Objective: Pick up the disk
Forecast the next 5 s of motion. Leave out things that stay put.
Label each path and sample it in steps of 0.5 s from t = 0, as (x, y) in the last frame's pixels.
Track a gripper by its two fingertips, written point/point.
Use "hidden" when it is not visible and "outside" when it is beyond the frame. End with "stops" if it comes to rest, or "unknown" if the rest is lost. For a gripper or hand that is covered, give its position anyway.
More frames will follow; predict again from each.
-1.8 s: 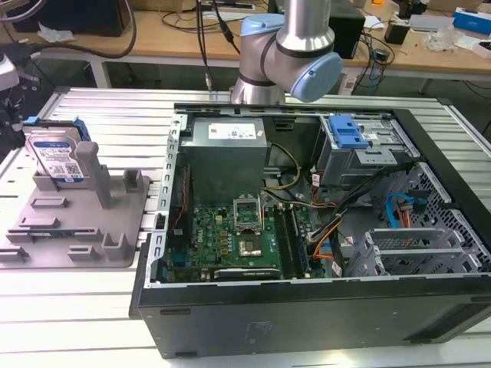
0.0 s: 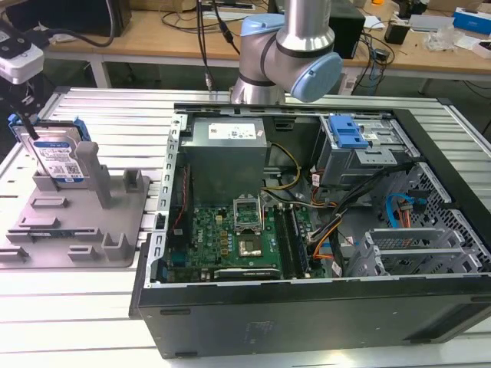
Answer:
gripper: (37, 140)/(3, 148) (36, 139)/(3, 149) (34, 138)/(2, 150) (33, 138)/(2, 152) (32, 137)/(2, 153) (31, 137)/(2, 155) (30, 137)/(3, 157) (29, 137)/(4, 158) (28, 137)/(5, 159) (28, 137)/(7, 159) (35, 128)/(14, 148)

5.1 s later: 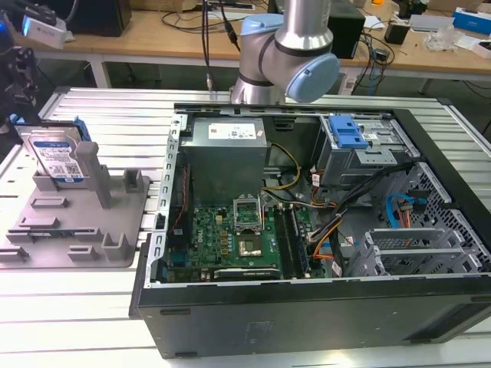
gripper: (36, 126)/(15, 145) (41, 114)/(22, 131) (44, 108)/(25, 124) (41, 108)/(24, 124) (39, 109)/(22, 124) (36, 109)/(21, 124) (36, 112)/(21, 126) (36, 115)/(23, 128) (36, 118)/(24, 131) (37, 121)/(25, 133) (37, 124)/(26, 135)

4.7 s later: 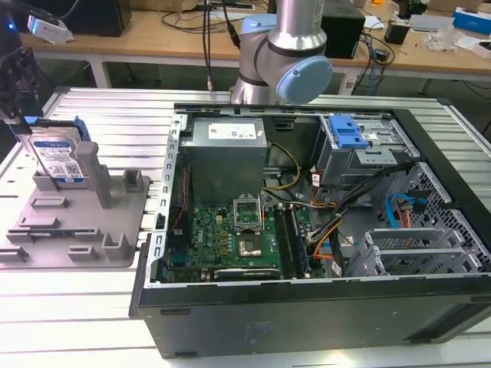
gripper: (37, 123)/(25, 134) (37, 124)/(26, 136) (37, 126)/(26, 137) (38, 128)/(27, 139) (38, 131)/(29, 142) (39, 134)/(30, 145) (39, 135)/(32, 146) stops

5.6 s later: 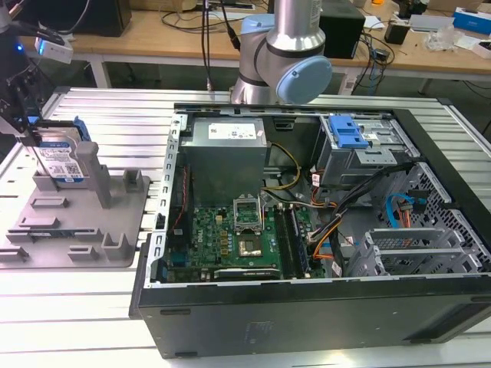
hard disk in blue caddy: (60, 156) (60, 156) (60, 155) (61, 155) (60, 155) (59, 154) (58, 150) (53, 141) (48, 129) (42, 116) (37, 103)
gripper: (38, 140)/(35, 146) (38, 140)/(35, 146) (38, 140)/(35, 146) (38, 140)/(35, 146) (37, 140)/(35, 146) (36, 139)/(34, 145) (34, 134)/(32, 140) (29, 124)/(26, 130) (22, 110)/(19, 117) (15, 97)/(11, 103) (8, 83)/(4, 89)

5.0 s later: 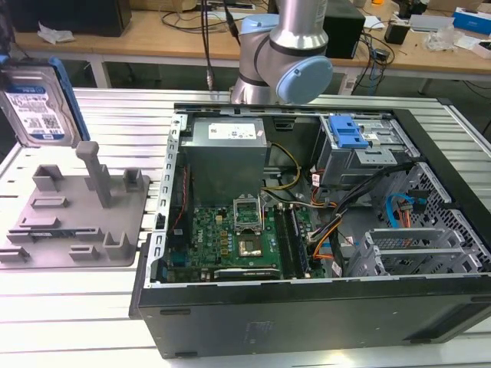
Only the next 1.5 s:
hard disk in blue caddy: (37, 103) (32, 89) (29, 76) (27, 64)

